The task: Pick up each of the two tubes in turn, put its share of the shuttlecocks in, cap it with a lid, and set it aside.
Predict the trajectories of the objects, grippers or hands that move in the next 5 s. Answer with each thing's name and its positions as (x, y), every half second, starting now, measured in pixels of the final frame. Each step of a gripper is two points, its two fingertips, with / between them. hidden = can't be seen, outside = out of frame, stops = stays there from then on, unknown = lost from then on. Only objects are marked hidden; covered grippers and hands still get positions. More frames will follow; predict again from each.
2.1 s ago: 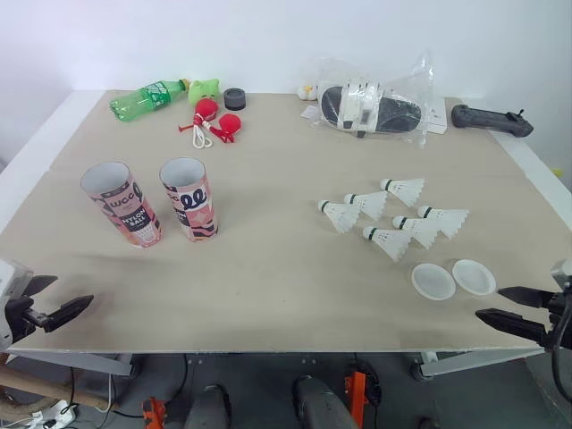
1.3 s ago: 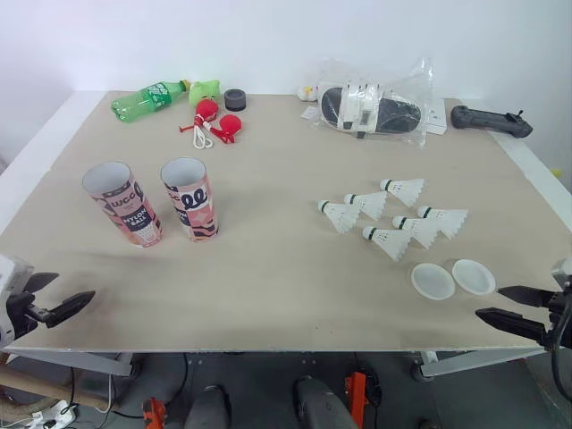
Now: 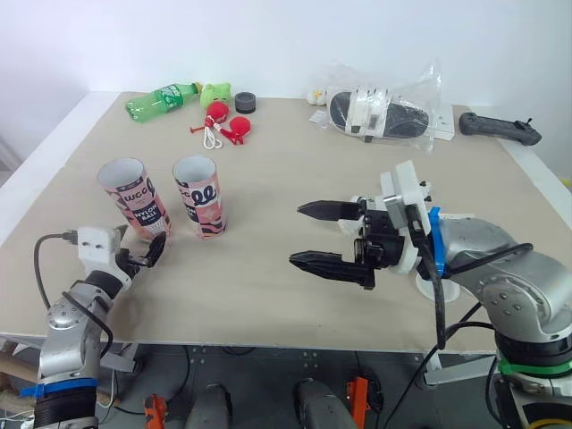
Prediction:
pink shuttlecock tube: (136, 201) (137, 199) (102, 144) (68, 90) (149, 105) (236, 222) (259, 246) (263, 250) (264, 258) (264, 266) (267, 265)
left gripper: (128, 224)/(165, 231) (134, 213)/(175, 215) (112, 167)/(157, 172) (89, 121)/(138, 128) (165, 142)/(207, 163) (220, 234)/(239, 263) (236, 254)/(252, 284) (240, 258)/(257, 288) (241, 266)/(257, 297) (241, 274)/(258, 305) (244, 273)/(261, 303)
right gripper: (297, 209)/(289, 258) (291, 208)/(282, 257) (295, 204)/(285, 252) (299, 199)/(289, 247) (342, 194)/(330, 234) (397, 223)/(375, 253) (410, 236)/(384, 261) (411, 242)/(383, 264) stops

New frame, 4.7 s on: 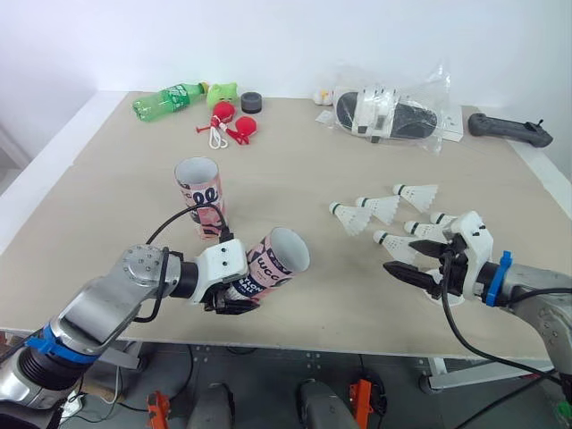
pink shuttlecock tube: (265, 266) (267, 264) (268, 261) (269, 260) (271, 259) (274, 258) stops
white shuttlecock: (399, 245) (399, 245) (400, 243) (398, 241) (371, 229) (338, 212) hidden hidden hidden hidden hidden
white shuttlecock: (351, 216) (351, 216) (351, 216) (351, 216) (351, 216) (352, 216) (354, 216) (355, 216) (356, 216) (350, 216) (354, 187)
left gripper: (243, 274)/(260, 305) (245, 272)/(262, 302) (246, 269)/(263, 300) (247, 268)/(264, 298) (248, 267)/(265, 298) (250, 266)/(267, 297) stops
right gripper: (408, 243)/(382, 264) (414, 242)/(386, 261) (408, 239)/(376, 259) (398, 241)/(374, 254) (366, 237)/(359, 242) (339, 225)/(332, 234) (355, 221)/(340, 239) (370, 217)/(348, 245) (359, 222)/(329, 241) (345, 219)/(334, 225) (344, 197)/(340, 202)

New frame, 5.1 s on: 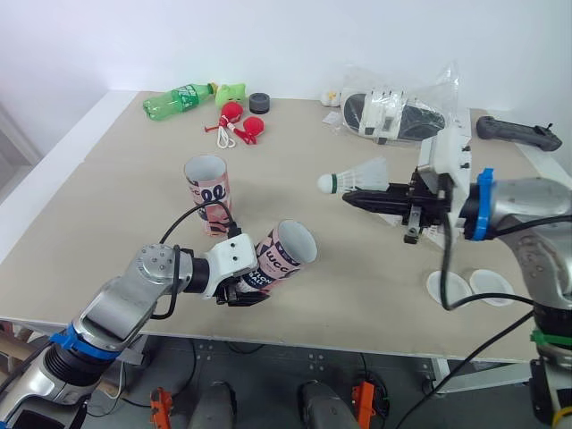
white shuttlecock: (356, 180) (328, 218) hidden hidden hidden hidden hidden hidden hidden hidden hidden
white shuttlecock: (438, 233) hidden (439, 233) (439, 233) (439, 233) (438, 233) (438, 234) (415, 236) (359, 240) (304, 244) (295, 248)
right gripper: (345, 192)/(341, 198) (323, 232)/(319, 237) (331, 211)/(323, 240) (414, 204)/(389, 234) (469, 228)/(435, 244) (462, 236)/(434, 247) (442, 235)/(426, 242) (410, 236)/(404, 245) (360, 237)/(358, 257) (309, 239)/(313, 270) (412, 225)/(411, 271)

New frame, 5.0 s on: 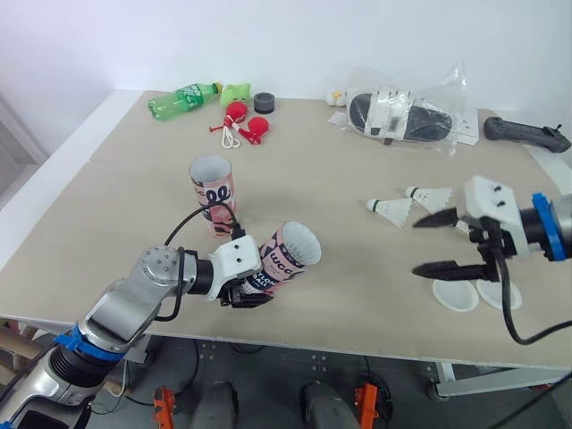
pink shuttlecock tube: (282, 259) (283, 258) (283, 258) (283, 258) (283, 258) (287, 253) stops
white plastic lid: (456, 292) (456, 292) (456, 291) (436, 273) (415, 254) (369, 230) (365, 235) (410, 267) (420, 269) stops
left gripper: (256, 266)/(274, 298) (258, 266)/(276, 297) (258, 266)/(276, 297) (258, 266)/(276, 297) (258, 266)/(276, 297) (263, 262)/(283, 291) (265, 259)/(286, 286) stops
right gripper: (412, 225)/(411, 271) (435, 245)/(438, 282) (447, 255)/(450, 290) (429, 245)/(431, 266) (412, 234)/(411, 242) (364, 205)/(363, 212) (360, 208)/(358, 216) (407, 229)/(406, 246) (418, 193)/(416, 234) (331, 190)/(333, 207) (309, 211)/(312, 222)

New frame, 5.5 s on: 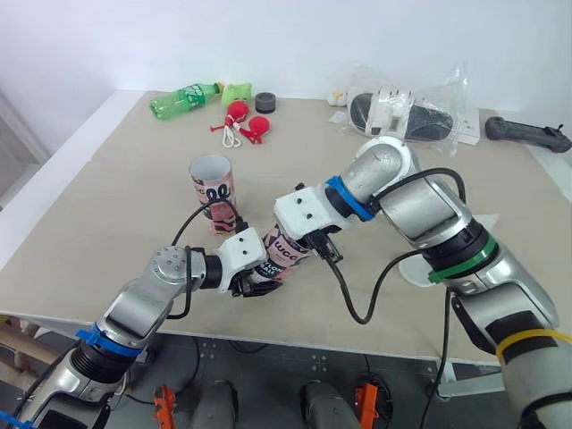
pink shuttlecock tube: (285, 248) (289, 246) (298, 236) (304, 236) (307, 243) stops
white shuttlecock: hidden (299, 233) (304, 219) (305, 219) (308, 229) stops
white plastic lid: (421, 270) (424, 272) (424, 272) (422, 270) (422, 270) (422, 270) (383, 218) (327, 210) (314, 212) stops
left gripper: (263, 256)/(282, 283) (266, 256)/(288, 283) (279, 249)/(308, 275) (293, 246)/(325, 270) (295, 252)/(326, 276) (295, 254)/(325, 278) (296, 252)/(327, 276) stops
right gripper: (288, 232)/(290, 238) (305, 207)/(308, 218) (363, 181)/(369, 211) (403, 224)/(410, 262) (414, 237)/(420, 271) (416, 251)/(418, 262) (376, 195)/(376, 203) (317, 182)/(317, 191) (302, 184)/(303, 192) (303, 189)/(305, 198) (307, 189)/(307, 198)

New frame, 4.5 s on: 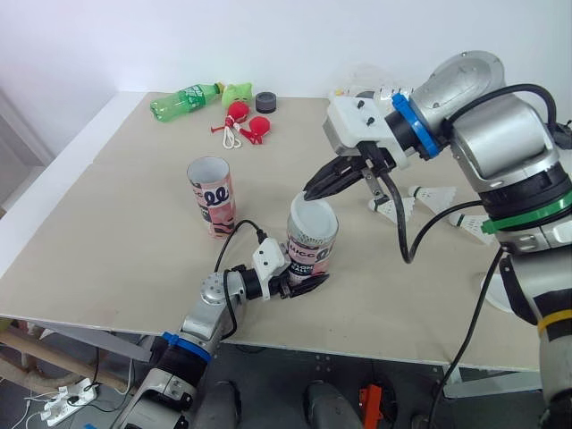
white plastic lid: (315, 216) (316, 215) (316, 220) (316, 224) (314, 224) (313, 223) (311, 223) (310, 224) stops
right gripper: (303, 189)/(305, 198) (307, 189)/(307, 198) (307, 195)/(309, 204) (305, 198)/(309, 210) (300, 191)/(307, 206) (300, 214)/(303, 220) (296, 227)/(299, 232) (297, 228)/(299, 234) (292, 225)/(295, 231) stops

